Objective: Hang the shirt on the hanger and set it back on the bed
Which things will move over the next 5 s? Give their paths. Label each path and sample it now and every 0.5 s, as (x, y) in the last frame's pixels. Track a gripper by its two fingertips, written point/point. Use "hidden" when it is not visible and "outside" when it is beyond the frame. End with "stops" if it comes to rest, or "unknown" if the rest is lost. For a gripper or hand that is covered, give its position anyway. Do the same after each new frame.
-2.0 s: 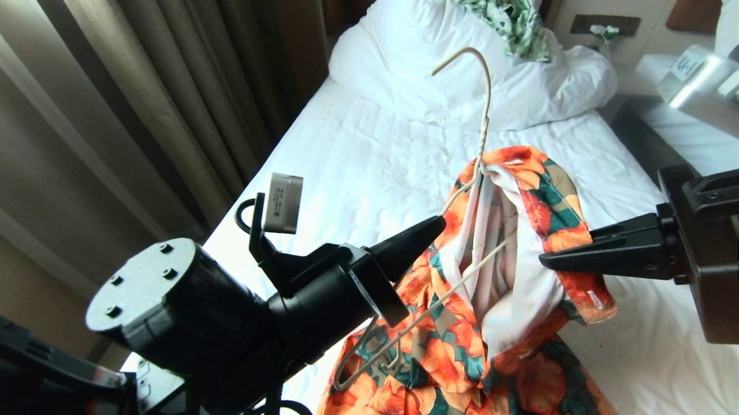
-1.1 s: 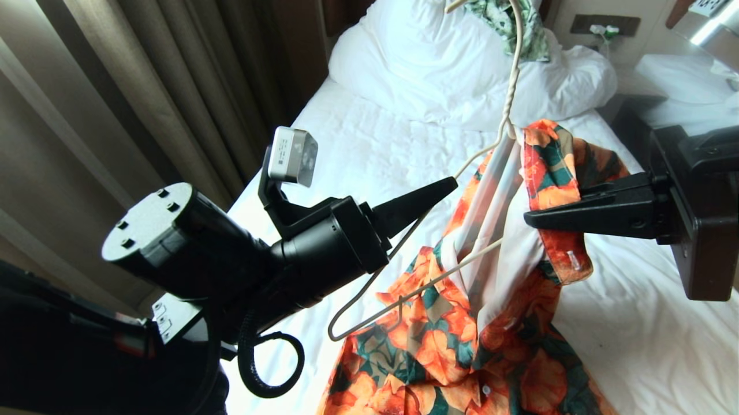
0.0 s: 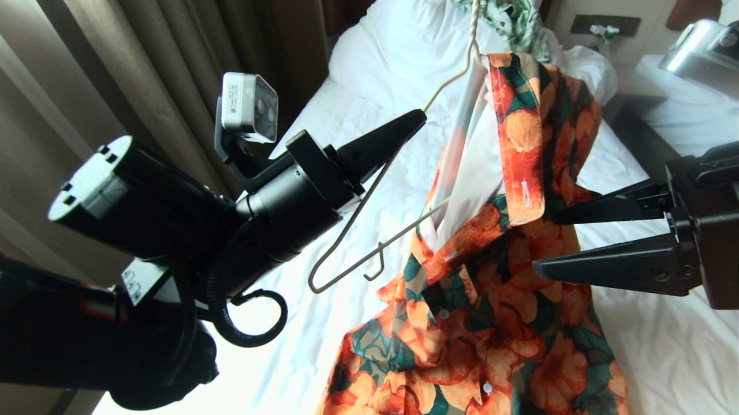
cream wire hanger: (450, 144) (444, 146) (438, 148) (434, 154) (433, 167) (433, 184) (436, 211) (454, 232) (465, 239) (471, 239) (475, 220)
orange floral shirt: (487, 267) (483, 267) (479, 267) (475, 270) (473, 280) (473, 287) (479, 292) (489, 299) (495, 303) (496, 304) (511, 306)
robot's left gripper: (422, 122)/(423, 121) (405, 104)/(406, 103) (405, 107)/(405, 106) (401, 124)/(401, 123) (403, 129)/(404, 128) (403, 168)/(403, 167) (401, 190)/(401, 189) (422, 222)/(422, 222) (432, 231)/(432, 231) (436, 229)/(436, 229) (385, 171)/(385, 171)
robot's right gripper: (535, 269)/(556, 217) (564, 288)/(575, 240) (588, 242)/(589, 241) (611, 164)/(611, 164) (600, 146)/(601, 146) (635, 176)/(642, 156) (643, 184)/(638, 132) (627, 200)/(617, 128) (566, 218)/(556, 138) (536, 238)/(527, 187) (533, 219)/(532, 214)

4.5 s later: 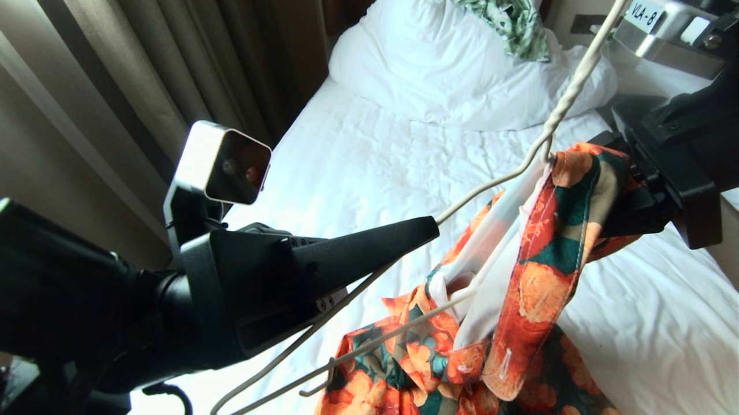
cream wire hanger: (471, 239) (476, 219) (480, 199) (503, 203) (527, 207) (544, 217) (554, 251) (571, 275) (578, 284) stops
orange floral shirt: (497, 304) (512, 307) (527, 309) (531, 313) (535, 317) (539, 324) (540, 339) (542, 350) (543, 355) stops
robot's left gripper: (434, 226)/(434, 226) (380, 167)/(380, 166) (342, 140)/(331, 128) (304, 139)/(298, 131) (259, 155)/(259, 154) (289, 184)/(289, 184) (316, 197)/(316, 197) (347, 222)/(348, 221) (382, 279)/(383, 279) (421, 323)/(422, 324) (464, 338)/(478, 344)
robot's right gripper: (536, 236)/(527, 189) (533, 219)/(532, 214) (528, 223)/(527, 219) (536, 229)/(535, 224) (565, 216)/(564, 213) (595, 239)/(595, 236) (607, 273)/(607, 271) (634, 296)/(635, 294) (620, 319)/(621, 317) stops

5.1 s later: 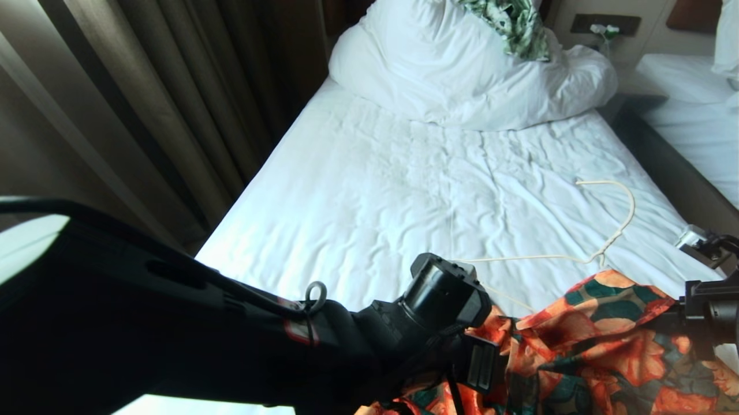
cream wire hanger: (582, 288) (583, 285) (585, 282) (581, 275) (568, 261) (555, 247) (567, 263) (580, 281) (575, 261) (539, 203) (465, 108)
orange floral shirt: (545, 360) (544, 359) (543, 358) (541, 355) (535, 348) (529, 342) (535, 349) (541, 358) (541, 350) (522, 324) (479, 276)
robot's left gripper: (465, 341)/(486, 350) (465, 343)/(513, 364) (464, 347)/(500, 363) (470, 328)/(471, 328) (416, 287)/(417, 287) (381, 301)/(381, 302) (424, 298)/(425, 298) (476, 311)/(478, 311) (514, 331)/(515, 332) (425, 305)/(426, 305) (330, 288)/(331, 288)
robot's right gripper: (614, 317)/(615, 315) (615, 314)/(615, 312) (617, 310)/(618, 308) (616, 309)/(617, 308) (603, 283)/(604, 281) (580, 270)/(581, 268) (581, 283)/(581, 282) (612, 315)/(613, 313) (616, 297)/(616, 296) (558, 248)/(559, 247) (480, 152)/(480, 152)

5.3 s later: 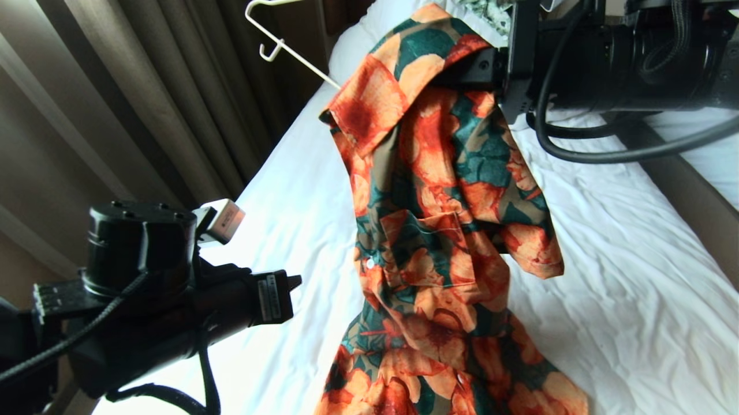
cream wire hanger: (404, 40) (446, 147) (524, 221) (587, 256) (595, 259) (601, 262) (607, 263) (613, 262) (618, 256) stops
orange floral shirt: (445, 236) (462, 292) (500, 328) (527, 341) (527, 343) (528, 344) (531, 344) (535, 344) (543, 342) stops
robot's left gripper: (297, 281)/(298, 281) (299, 276)/(300, 276) (329, 279)/(330, 279) (388, 287)/(389, 287) (437, 296)/(438, 296) (472, 290)/(473, 290) (483, 277)/(485, 277) (497, 289)/(498, 289) (510, 335)/(512, 335) (545, 377)/(546, 377) (566, 377)/(567, 378)
robot's right gripper: (411, 79)/(412, 82) (436, 184)/(438, 186) (540, 282)/(541, 283) (609, 286)/(609, 285) (621, 277)/(621, 275) (623, 284)/(624, 283) (629, 283)/(629, 282) (633, 285)/(634, 284) (637, 277)/(638, 276) (639, 271)/(640, 270) (630, 278)/(631, 277)

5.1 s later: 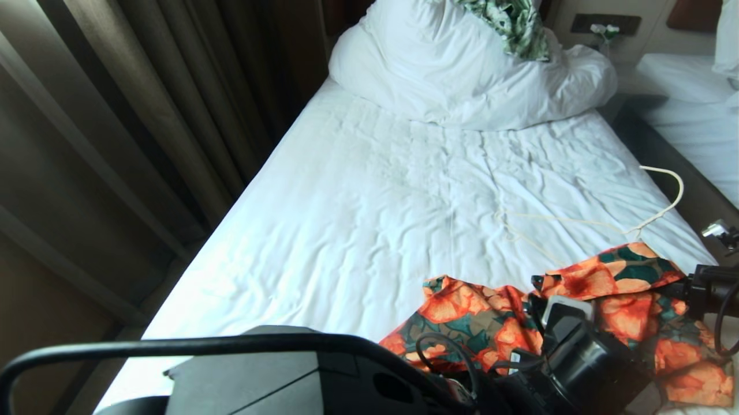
robot's left gripper: (569, 366)/(571, 367) (562, 327)/(563, 327) (544, 319)/(545, 320) (565, 372)/(566, 372) outside (579, 323)/(580, 323) (576, 314)/(577, 314) (551, 309)/(578, 320) (537, 306)/(588, 328) (515, 300)/(570, 323) (518, 303)/(559, 320)

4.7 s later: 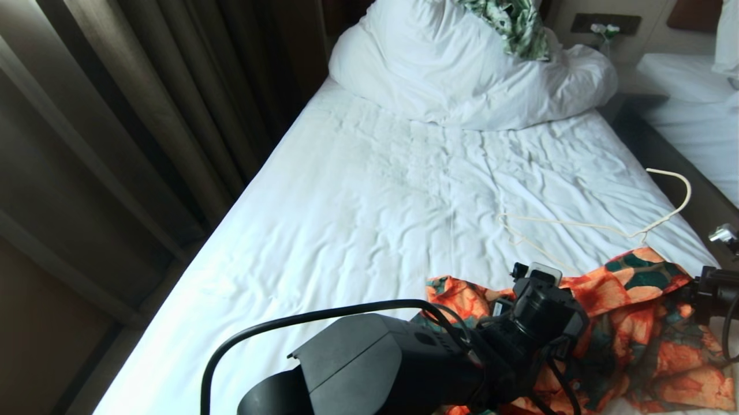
cream wire hanger: (619, 262) (619, 262) (622, 250) (626, 237) (632, 230) (630, 224) (627, 218) (623, 199) (619, 180) stops
orange floral shirt: (545, 345) (545, 345) (547, 340) (550, 334) (548, 329) (544, 326) (540, 322) (535, 310) (531, 297) (527, 293) (524, 288)
robot's left gripper: (512, 300)/(569, 324) (523, 301)/(549, 311) (528, 296)/(529, 296) (526, 303)/(528, 304) (509, 292)/(510, 292) (492, 297)/(493, 297) (464, 276)/(465, 276) (436, 254)/(437, 255) (432, 224)/(433, 224) (442, 197)/(443, 197) (406, 183)/(407, 183)
robot's right gripper: (635, 282)/(636, 281) (635, 282)/(636, 281) (632, 277)/(633, 276) (638, 261)/(638, 260) (642, 257)/(641, 256) (651, 250)/(650, 249) (646, 249)/(644, 248) (635, 233)/(633, 232) (641, 213)/(639, 213) (639, 216)/(637, 216) (640, 223)/(638, 222)

